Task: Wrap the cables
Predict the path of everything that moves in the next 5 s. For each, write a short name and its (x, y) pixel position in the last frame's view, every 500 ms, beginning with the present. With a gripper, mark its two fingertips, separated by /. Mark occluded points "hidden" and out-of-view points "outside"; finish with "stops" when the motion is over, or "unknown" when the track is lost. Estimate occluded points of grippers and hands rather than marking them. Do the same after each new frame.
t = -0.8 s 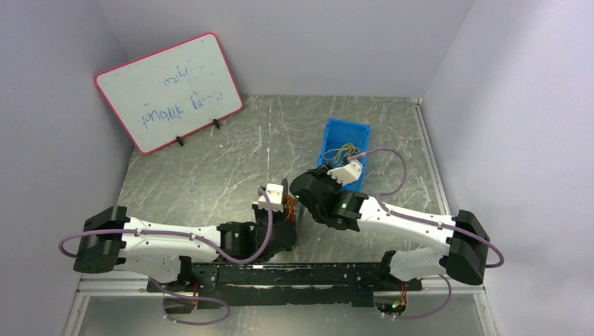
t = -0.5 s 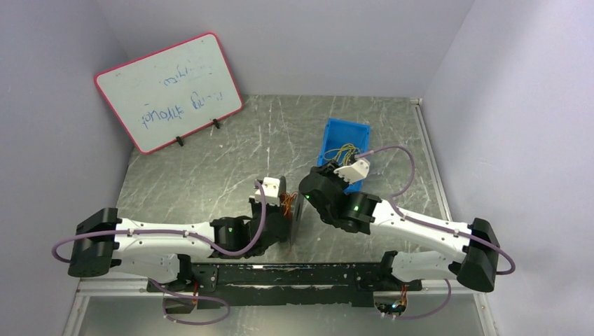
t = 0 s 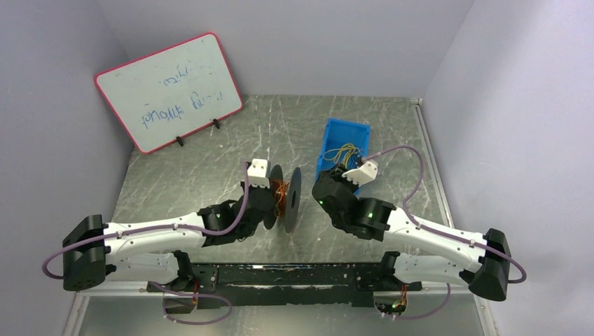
black spool with orange cable: (283, 198) (275, 182) (279, 178) (283, 174) (284, 175) (283, 177) (283, 179) (285, 179) stops
robot's left gripper: (270, 182)/(271, 182) (259, 168)/(260, 168) (254, 165)/(254, 165) (261, 168)/(262, 167) (261, 170)/(264, 168) (259, 175)/(262, 172) (248, 181)/(254, 176) (238, 188)/(244, 183) (229, 188)/(246, 177) (218, 166)/(241, 156) (204, 151)/(232, 148)
robot's right gripper: (322, 171)/(330, 176) (329, 176)/(336, 181) (333, 182)/(341, 186) (334, 185)/(342, 189) (335, 185)/(343, 189) (332, 185)/(340, 189) (328, 186)/(336, 190) (326, 186)/(335, 190) (324, 178)/(335, 181) (325, 161)/(351, 165) (338, 160)/(366, 164)

